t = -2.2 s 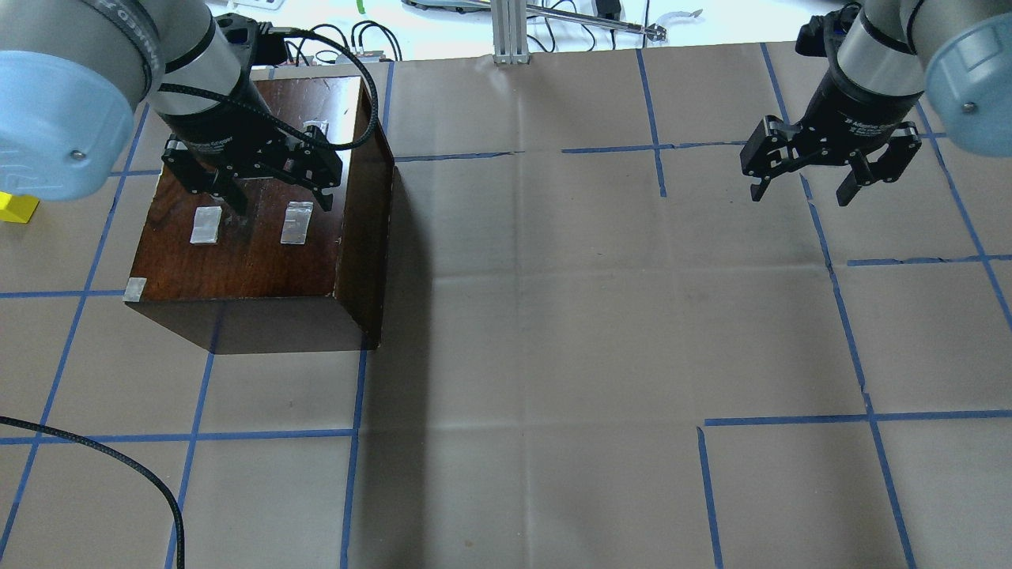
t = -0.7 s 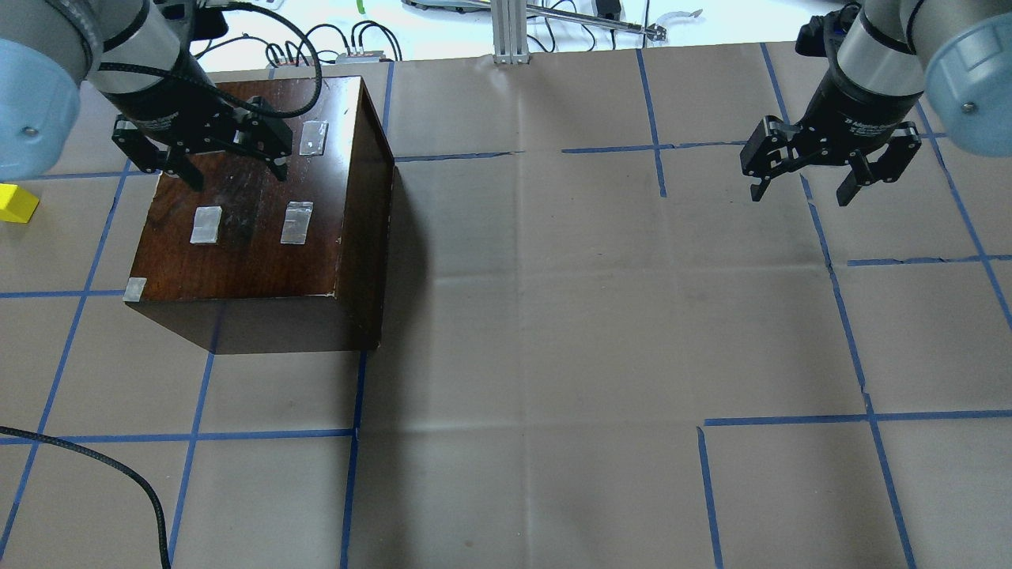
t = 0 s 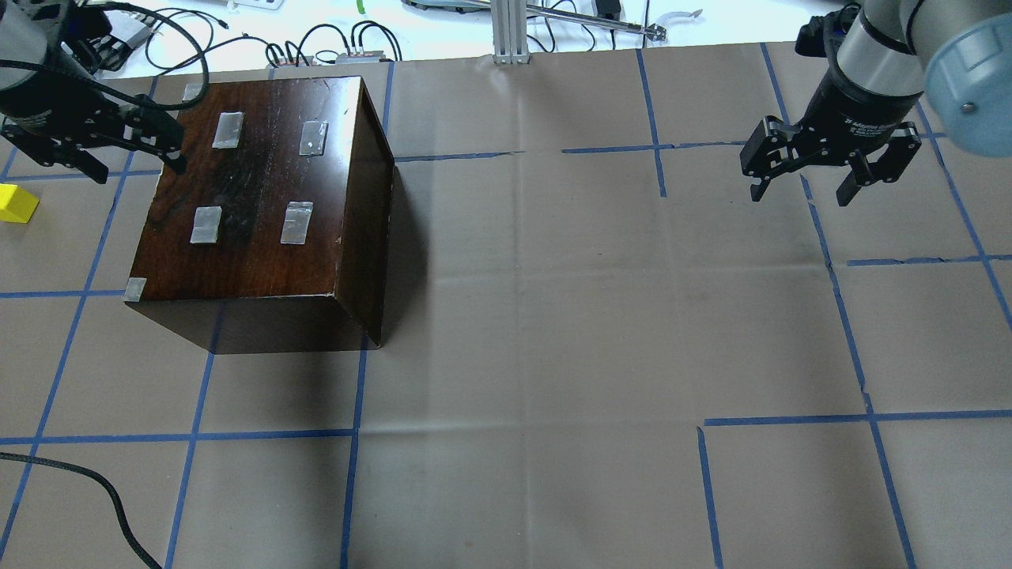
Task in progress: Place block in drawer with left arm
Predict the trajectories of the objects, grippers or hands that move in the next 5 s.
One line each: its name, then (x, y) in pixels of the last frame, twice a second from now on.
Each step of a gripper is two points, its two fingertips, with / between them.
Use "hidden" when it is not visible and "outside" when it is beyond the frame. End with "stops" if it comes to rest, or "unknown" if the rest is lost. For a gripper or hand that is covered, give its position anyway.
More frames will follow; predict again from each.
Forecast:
light wooden drawer with dark front: hidden hidden hidden hidden hidden hidden hidden (223, 212) (215, 212) (203, 214) (182, 215)
robot's left gripper: (100, 176)/(170, 166) (55, 178)/(115, 166) (46, 203)/(97, 190) (72, 214)/(118, 200) (100, 224)/(143, 210) (116, 230)/(157, 217) (124, 230)/(165, 217) (121, 223)/(163, 212) (108, 218)/(150, 208) (89, 222)/(131, 211) (57, 221)/(100, 211)

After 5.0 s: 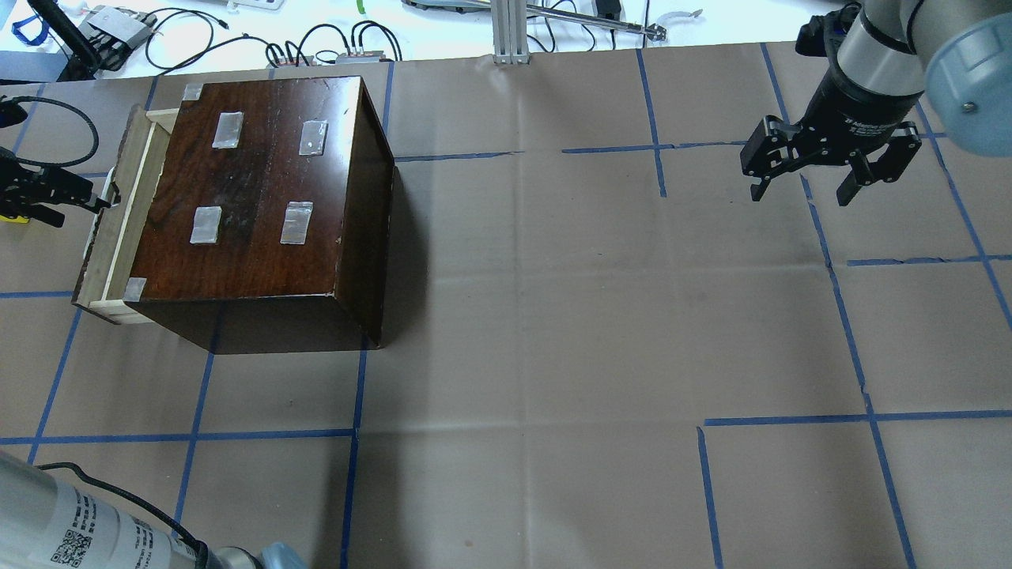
light wooden drawer with dark front: (180, 215) (163, 217) (156, 217) (149, 217) stops
robot's left gripper: (56, 221)/(99, 211) (44, 223)/(88, 215) (23, 223)/(68, 214) outside/(43, 199) outside/(8, 176) outside outside outside/(1, 173) outside/(29, 196) (5, 206)/(34, 203) outside/(9, 190)

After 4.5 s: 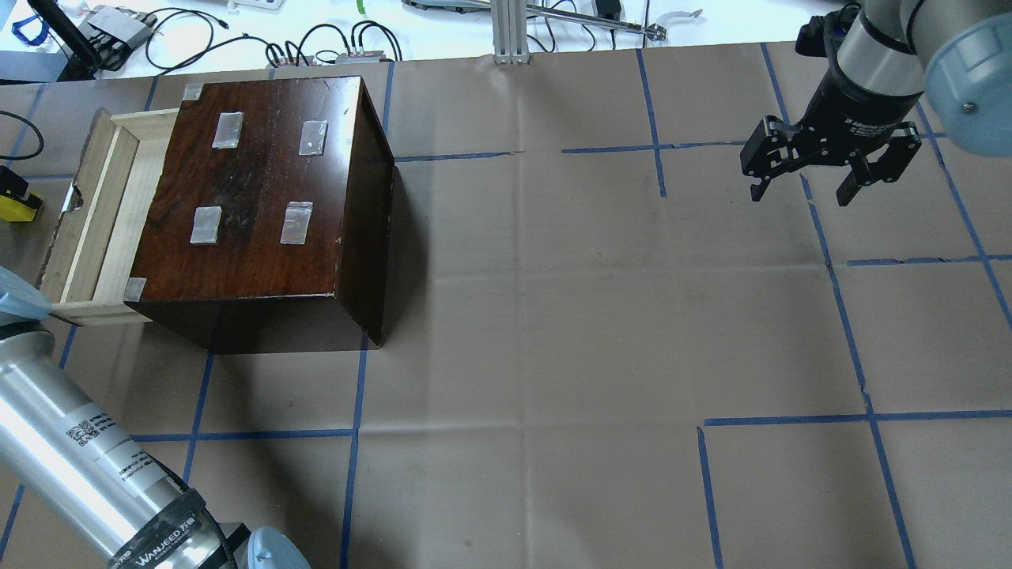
yellow block: (13, 204) hidden hidden hidden hidden (51, 211) (83, 226) (103, 233) (113, 241) (127, 248) (128, 247)
robot's left gripper: (5, 206)/(34, 203) outside/(13, 192) outside outside outside/(30, 183) (58, 218)/(94, 210) (87, 229)/(122, 221) (106, 238)/(139, 230) (111, 242)/(144, 234) (94, 238)/(146, 225) (59, 221)/(123, 206)

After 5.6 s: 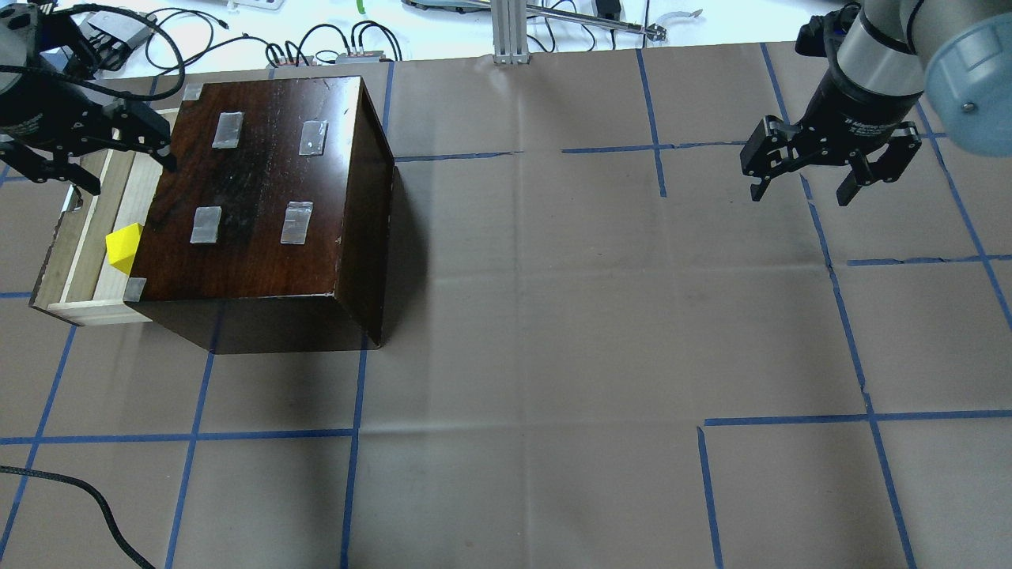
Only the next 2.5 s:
robot's left gripper: (100, 189)/(170, 168) (178, 182)/(253, 159) (229, 204)/(308, 187) (238, 223)/(316, 214) stops

